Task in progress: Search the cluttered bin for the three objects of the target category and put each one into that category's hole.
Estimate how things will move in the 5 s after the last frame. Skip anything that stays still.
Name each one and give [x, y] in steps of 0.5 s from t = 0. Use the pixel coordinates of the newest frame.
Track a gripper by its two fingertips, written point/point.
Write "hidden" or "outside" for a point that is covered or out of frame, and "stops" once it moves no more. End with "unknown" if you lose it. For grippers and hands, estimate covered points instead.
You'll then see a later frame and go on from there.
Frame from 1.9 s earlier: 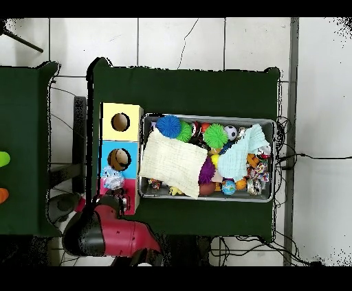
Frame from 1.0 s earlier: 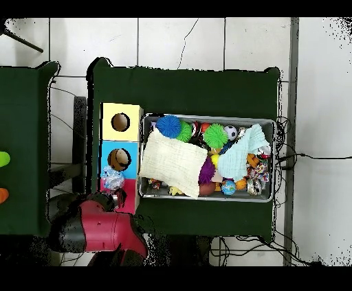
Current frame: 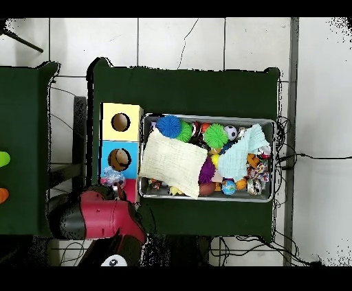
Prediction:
crinkly plastic-wrapped ball: [114, 177] [116, 176] [117, 176] [117, 175] [117, 175] [115, 175] [114, 175] [113, 175] [113, 175] [113, 175] [117, 168]
gripper: [110, 182]/[121, 180] [113, 182]/[124, 180] [117, 183]/[128, 181] [119, 179]/[130, 177] [119, 177]/[130, 176] [118, 177]/[129, 176] [115, 179]/[127, 177] [115, 180]/[127, 178] [116, 181]/[128, 179] [116, 180]/[128, 178] [117, 175]/[129, 173]

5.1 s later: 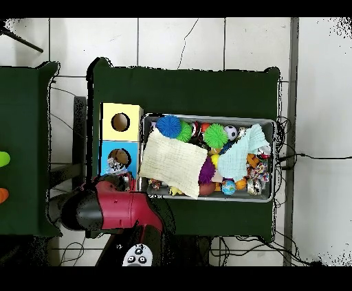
crinkly plastic-wrapped ball: [118, 166] [118, 162] [119, 159] stops
gripper: [118, 172]/[129, 171] [119, 164]/[130, 162] [119, 163]/[130, 161] [120, 159]/[131, 157] [120, 157]/[131, 156] [120, 158]/[131, 156] [130, 162]/[141, 160] [152, 153]/[164, 152] [169, 157]/[181, 156] [170, 165]/[181, 162] [169, 169]/[179, 166]

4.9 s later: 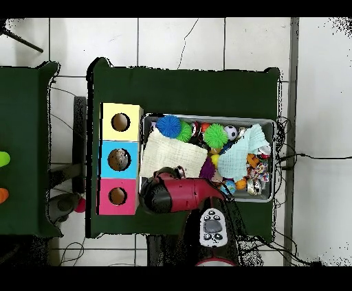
cream cloth: [173, 163] [173, 163] [173, 162] [174, 160] [175, 159] [179, 157] [188, 155] [188, 155] [188, 155] [207, 149] [222, 144]
green spiky ball: [216, 136] [216, 136] [216, 136] [216, 136] [216, 136] [216, 136] [224, 136] [224, 136] [224, 136] [225, 136] hidden
gripper: [170, 168]/[180, 166] [169, 169]/[179, 166] [171, 166]/[181, 163] [172, 162]/[181, 159] [177, 158]/[177, 158] [182, 156]/[182, 156] [196, 154]/[196, 154] [197, 154]/[197, 154] [197, 153]/[197, 153] [215, 147]/[215, 147] [238, 143]/[238, 143]

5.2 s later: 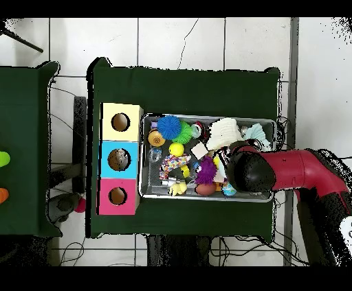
cream cloth: [227, 142] [219, 141] [211, 143] [209, 143] [210, 143] [210, 143] [209, 143] [210, 142] [213, 139] [217, 136] [219, 134]
gripper: [238, 142]/[238, 142] [226, 142]/[226, 142] [206, 147]/[217, 142] [205, 147]/[216, 142] [199, 147]/[210, 141] [185, 148]/[194, 142] [181, 156]/[188, 150] [190, 155]/[197, 149] [207, 144]/[207, 144] [218, 137]/[218, 137] [224, 131]/[224, 131]

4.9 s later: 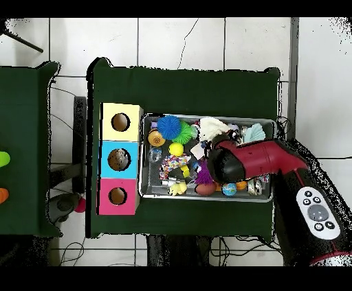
gripper: [222, 133]/[222, 133] [228, 123]/[228, 123] [226, 118]/[236, 111] [225, 118]/[234, 111] [209, 129]/[219, 122] [190, 131]/[200, 124] [173, 135]/[184, 127] [166, 142]/[176, 135] [175, 149]/[185, 143] [195, 154]/[205, 148] [195, 155]/[205, 149]

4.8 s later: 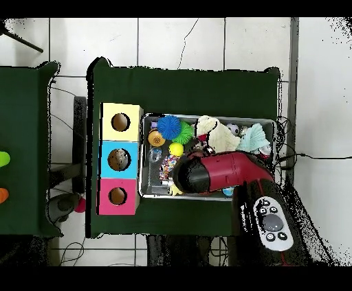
gripper: [197, 154]/[207, 149] [191, 157]/[201, 152] [189, 161]/[199, 156] [190, 168]/[199, 163] [194, 166]/[203, 161] [197, 168]/[206, 163] [198, 168]/[207, 163] [200, 166]/[210, 162] [196, 166]/[206, 163] [190, 169]/[200, 166] [185, 166]/[195, 163]

